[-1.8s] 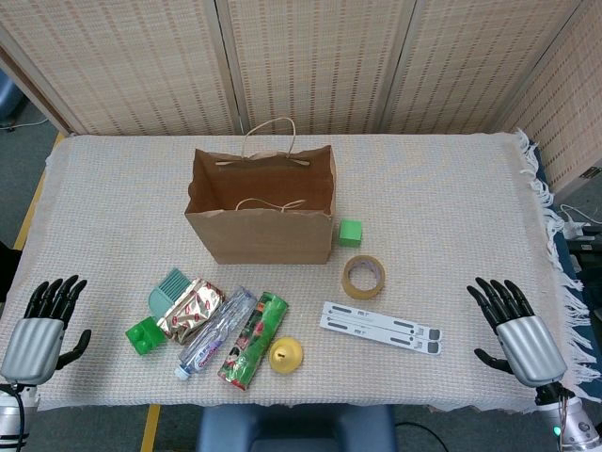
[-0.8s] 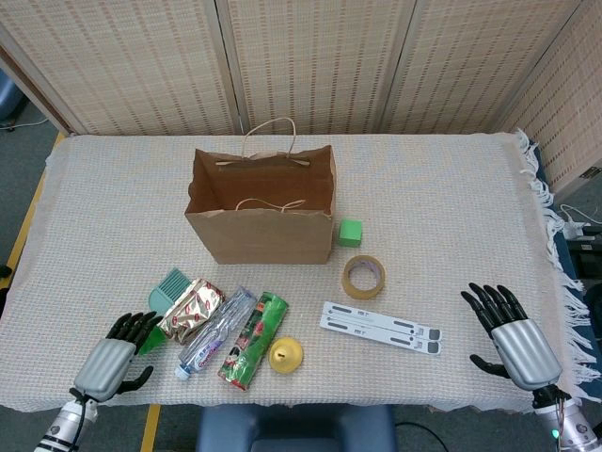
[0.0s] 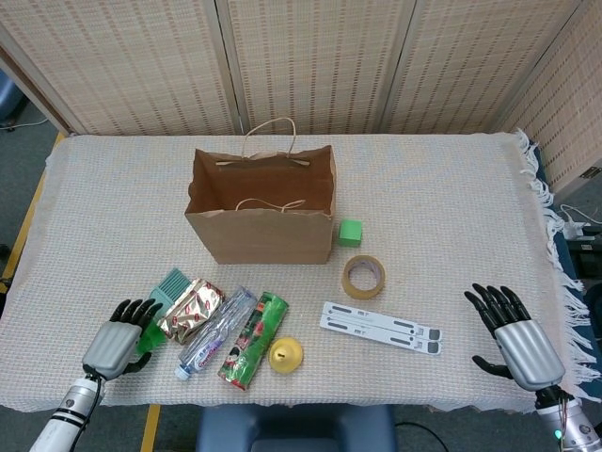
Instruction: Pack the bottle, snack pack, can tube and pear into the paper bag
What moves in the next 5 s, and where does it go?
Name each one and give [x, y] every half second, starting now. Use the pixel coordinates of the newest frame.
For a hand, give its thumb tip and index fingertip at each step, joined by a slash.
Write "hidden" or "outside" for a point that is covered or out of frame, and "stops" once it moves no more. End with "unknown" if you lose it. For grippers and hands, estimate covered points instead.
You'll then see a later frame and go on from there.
green toy building block: [146, 336] [147, 333] [138, 327] [125, 282] [161, 221] [226, 175] hidden hidden hidden hidden hidden
left robot hand: [150, 354]/[162, 304] [149, 351]/[161, 304] [139, 341]/[148, 307] [129, 298]/[129, 266] [165, 239]/[161, 204] [230, 194]/[228, 156] [255, 201]/[252, 150] [205, 211]/[193, 152] [154, 261]/[153, 207] [143, 327]/[163, 286] [194, 345]/[223, 338]
right robot hand: [473, 357]/[465, 292] [472, 358]/[463, 293] [471, 358]/[462, 294] [469, 360]/[460, 295] [467, 361]/[458, 296] [466, 362]/[456, 296] [467, 362]/[457, 296] [466, 364]/[456, 298] stops

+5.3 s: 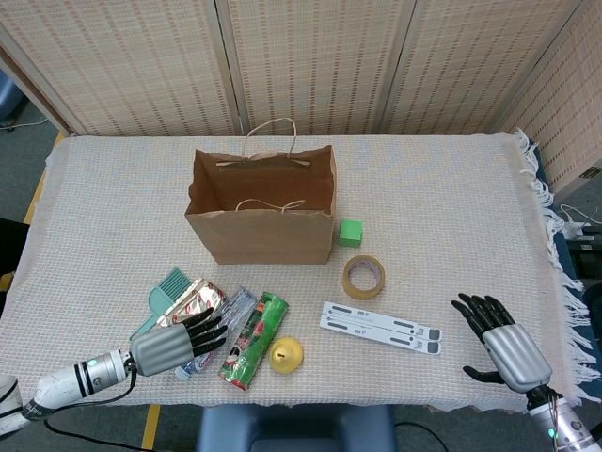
clear plastic bottle: [216, 332] [221, 333] [223, 331] [219, 336] [184, 307] [153, 247] [187, 211] [256, 215] [278, 206] [276, 197] [274, 203]
left robot hand: [198, 346]/[225, 340] [205, 361]/[233, 354] [209, 363]/[235, 360] [207, 363]/[226, 365] [175, 342]/[197, 336] [150, 303]/[173, 267] [182, 278]/[208, 218] [248, 274]/[276, 218] [277, 252]/[301, 210] [277, 238]/[300, 202] [275, 243]/[300, 206]

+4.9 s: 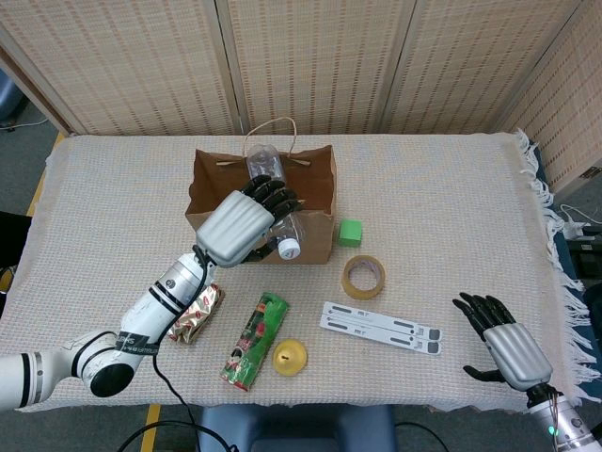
clear plastic bottle: [275, 201] [273, 213] [296, 219] hidden [279, 213] stops
shiny foil snack pack: [192, 310] [192, 310] [192, 310] hidden [192, 310] [192, 310] [192, 310] [196, 310] [211, 311] stops
left robot hand: [275, 242]/[301, 205] [276, 248]/[295, 209] [298, 252]/[319, 191] [302, 240]/[321, 180] [257, 214]/[271, 166] [155, 261]/[167, 217] [158, 330]/[188, 290] [175, 325]/[204, 287] [192, 329]/[225, 293] [196, 329]/[229, 293] [211, 332]/[242, 302]

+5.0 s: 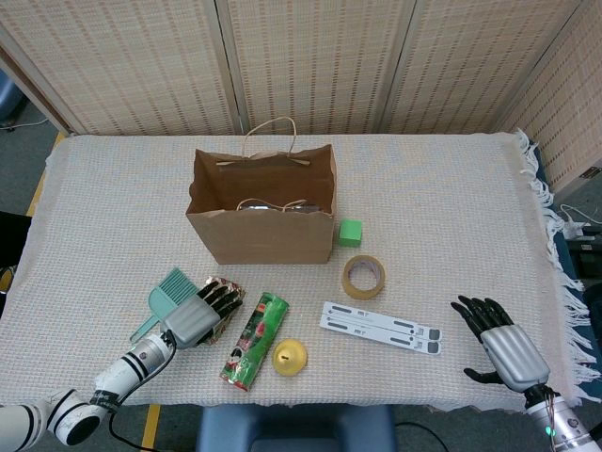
shiny foil snack pack: [214, 311] [208, 307] [160, 281] [148, 230] [219, 194] [265, 189] [284, 193] [292, 190] hidden hidden hidden
left robot hand: [211, 332]/[242, 302] [207, 325]/[227, 299] [161, 294]/[173, 265] [149, 247]/[155, 207] [219, 213]/[228, 171] [267, 200]/[278, 169] [282, 206]/[291, 164] [254, 214]/[260, 161] [181, 232]/[185, 186] [154, 278]/[173, 247] [183, 335]/[212, 331]

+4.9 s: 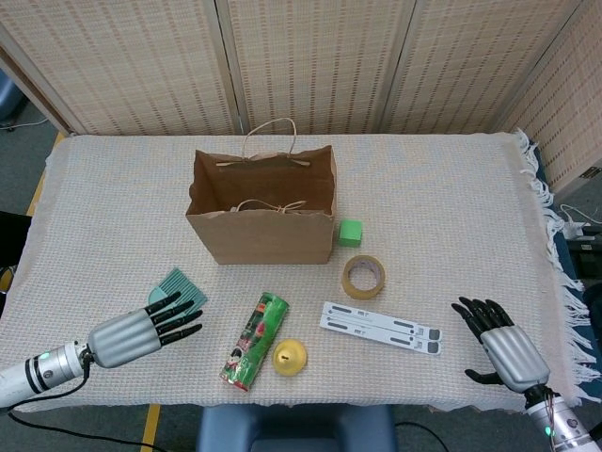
green can tube with red end: [255, 342] [255, 342] [256, 341] [254, 340] [245, 339] [235, 338] [217, 330] [175, 293] [130, 194] [160, 186] [235, 203]
left robot hand: [171, 331]/[201, 326] [228, 349]/[255, 351] [250, 348]/[280, 348] [245, 341]/[279, 337] [236, 341]/[272, 337] [227, 343]/[260, 338] [210, 335]/[238, 331] [169, 303]/[198, 288] [127, 213]/[147, 167] [143, 232]/[168, 143] [227, 236]/[247, 171]

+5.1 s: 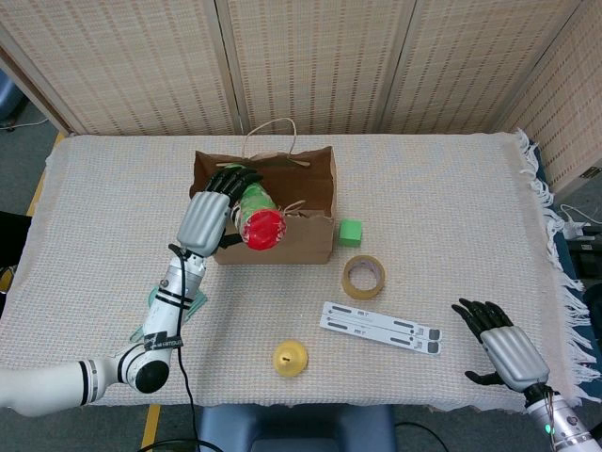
green can tube with red end: [250, 206] [269, 191] [261, 197] stops
left robot hand: [244, 236]/[262, 176] [257, 223]/[261, 169] [213, 209]/[211, 152] [141, 245]/[151, 214] [165, 323]/[190, 310] [219, 374]/[250, 371] [258, 371]/[287, 373] [272, 371]/[301, 376] [280, 375]/[315, 382] [290, 377]/[333, 387] [299, 373]/[344, 377]
right robot hand: [466, 373]/[451, 305] [467, 373]/[452, 305] [467, 372]/[453, 305] [467, 372]/[453, 305] [467, 371]/[453, 305] [466, 371]/[453, 303] [463, 369]/[451, 302] [456, 362]/[451, 294] [455, 358]/[453, 290] stops

